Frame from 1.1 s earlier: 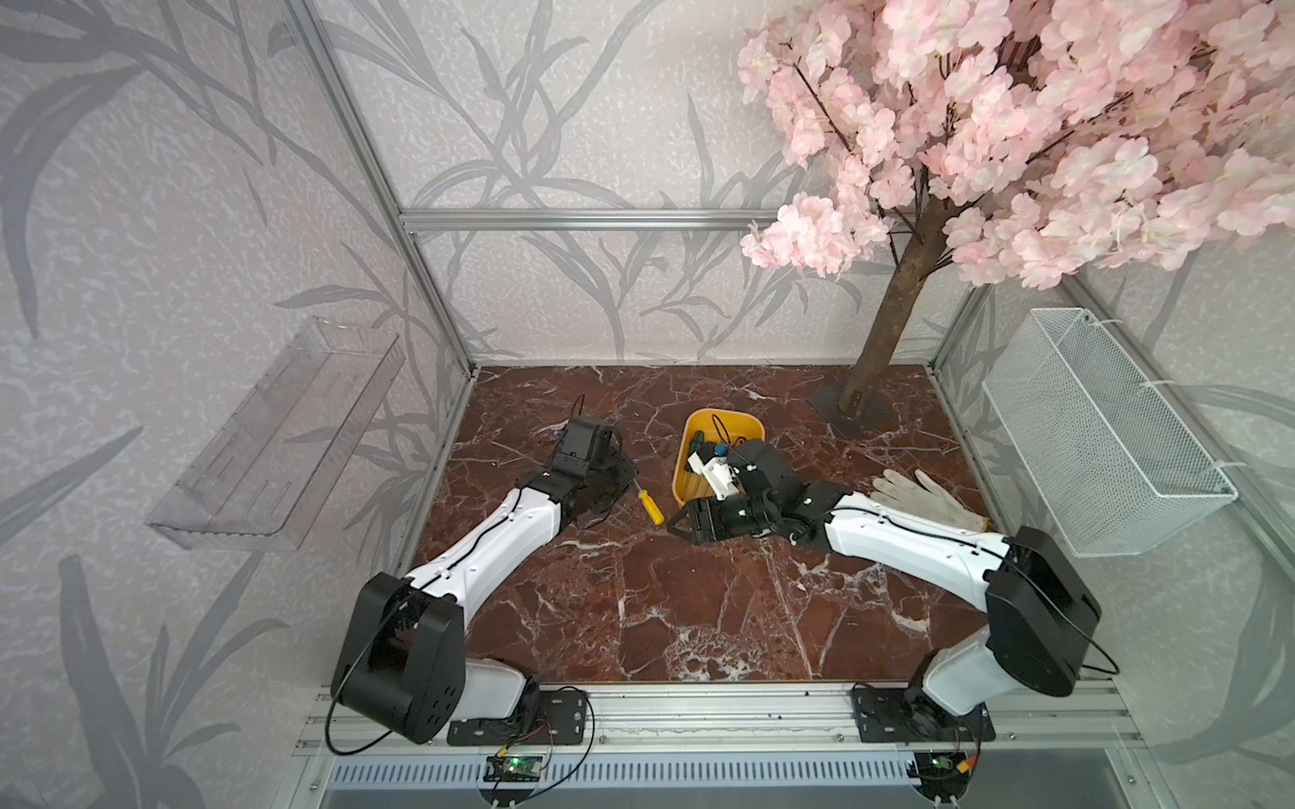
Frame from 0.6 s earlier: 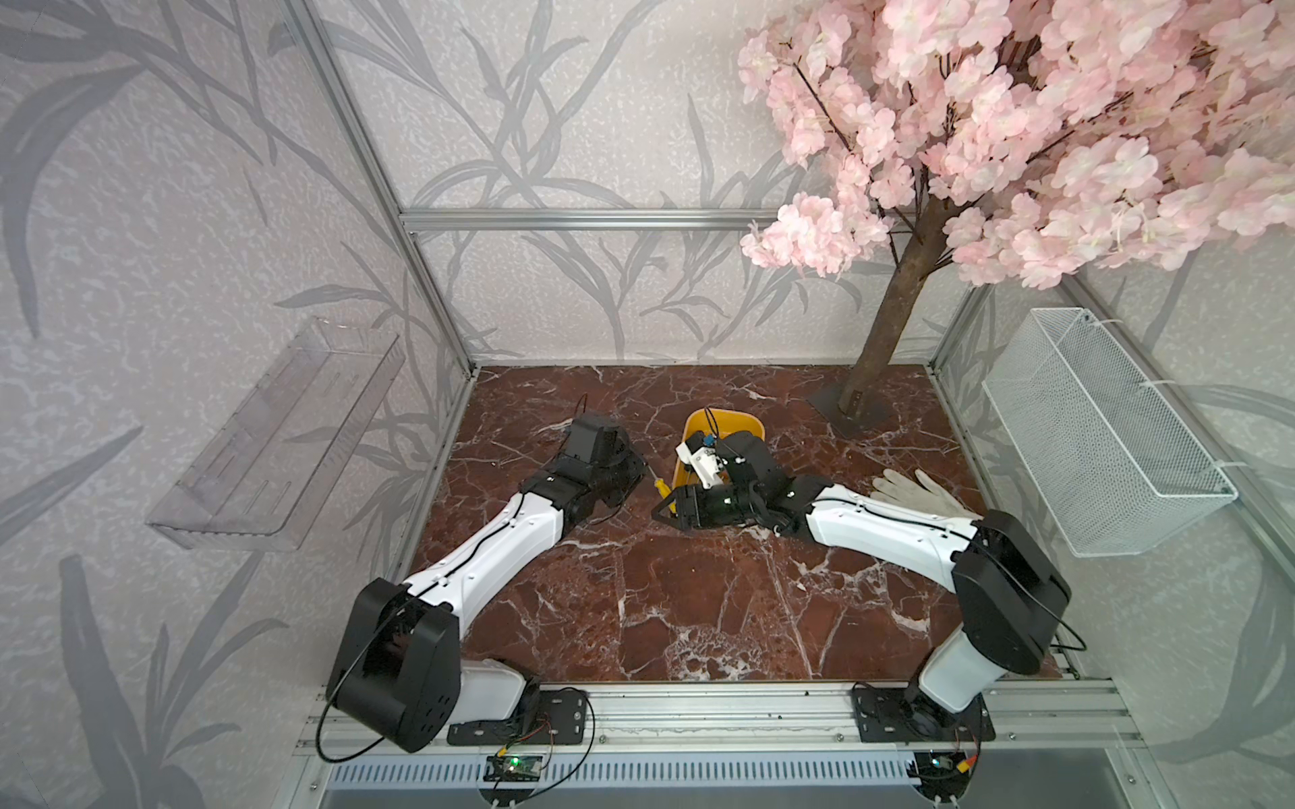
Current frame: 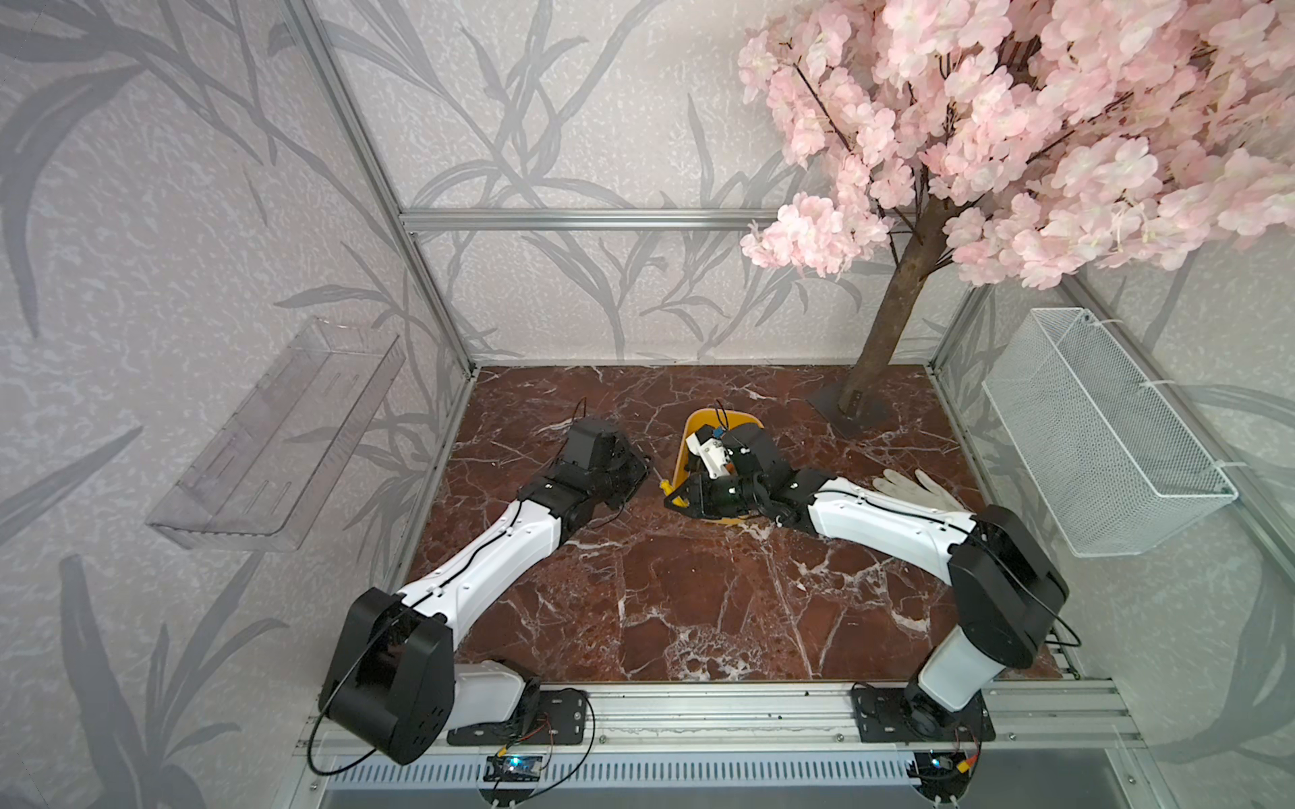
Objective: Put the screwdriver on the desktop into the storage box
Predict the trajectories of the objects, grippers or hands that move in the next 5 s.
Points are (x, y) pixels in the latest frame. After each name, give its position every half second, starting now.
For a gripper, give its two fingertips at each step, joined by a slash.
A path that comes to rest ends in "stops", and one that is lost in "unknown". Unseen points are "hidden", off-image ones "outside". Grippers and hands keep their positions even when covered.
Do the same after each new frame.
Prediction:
yellow-handled screwdriver: (668, 487) (734, 487) (755, 508) (753, 514) (753, 524) (758, 515) (761, 461) (747, 402) hidden hidden (720, 465)
left gripper: (647, 477)/(654, 467) (667, 443)/(665, 419) (690, 497)/(705, 475) (722, 526)/(722, 506) (736, 530)/(736, 516) (744, 526)/(744, 512) (753, 480)/(748, 470) (747, 427)/(736, 421) (736, 459)/(724, 455) (729, 470)/(714, 466) (728, 454)/(710, 450)
right gripper: (668, 506)/(674, 493) (726, 493)/(730, 483) (747, 516)/(751, 506) (747, 522)/(751, 512) (759, 528)/(757, 516) (764, 524)/(760, 509) (794, 512)/(794, 499) (815, 508)/(819, 498) stops

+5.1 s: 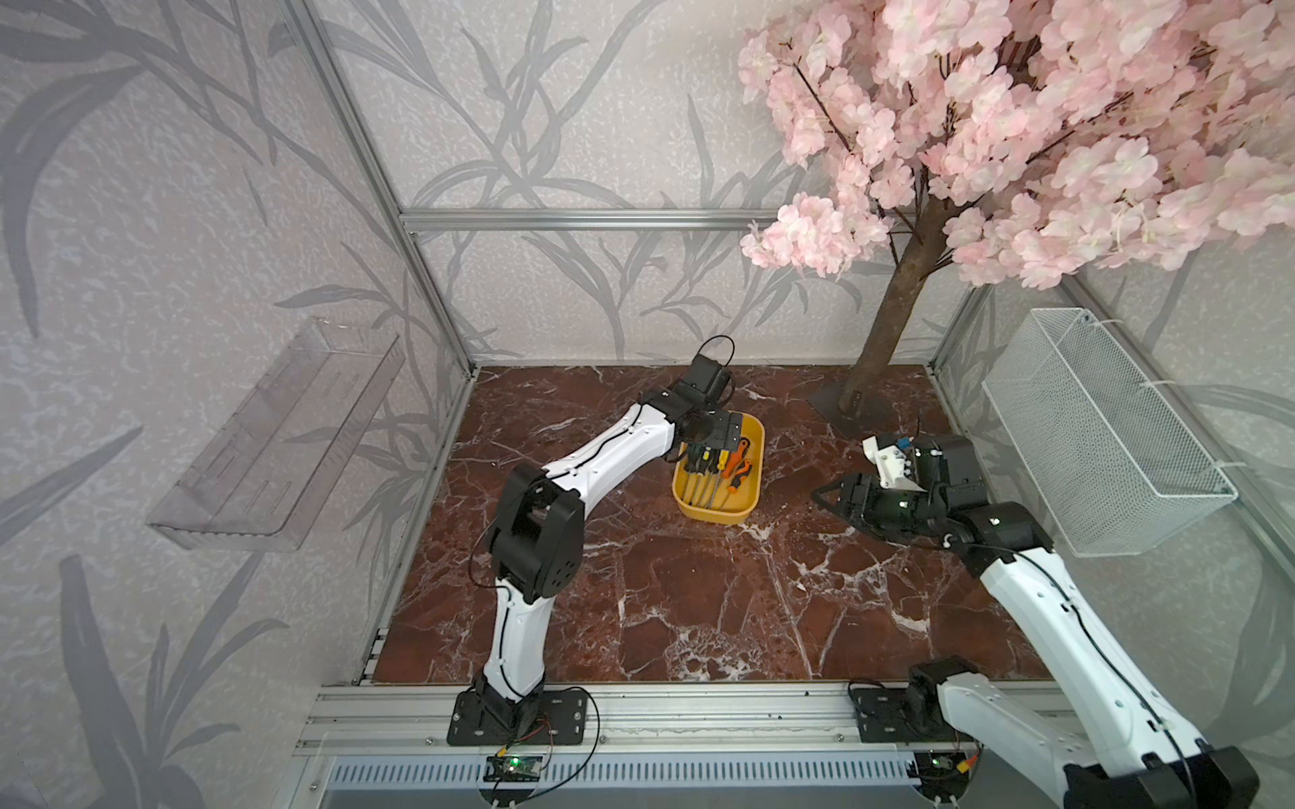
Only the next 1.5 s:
left gripper: (728, 451)/(710, 447) (636, 465)/(648, 443) (476, 506)/(559, 485) (477, 510)/(556, 487)
right gripper: (813, 500)/(819, 487) (840, 488)/(846, 467) (884, 504)/(904, 481) (856, 505)/(866, 484)

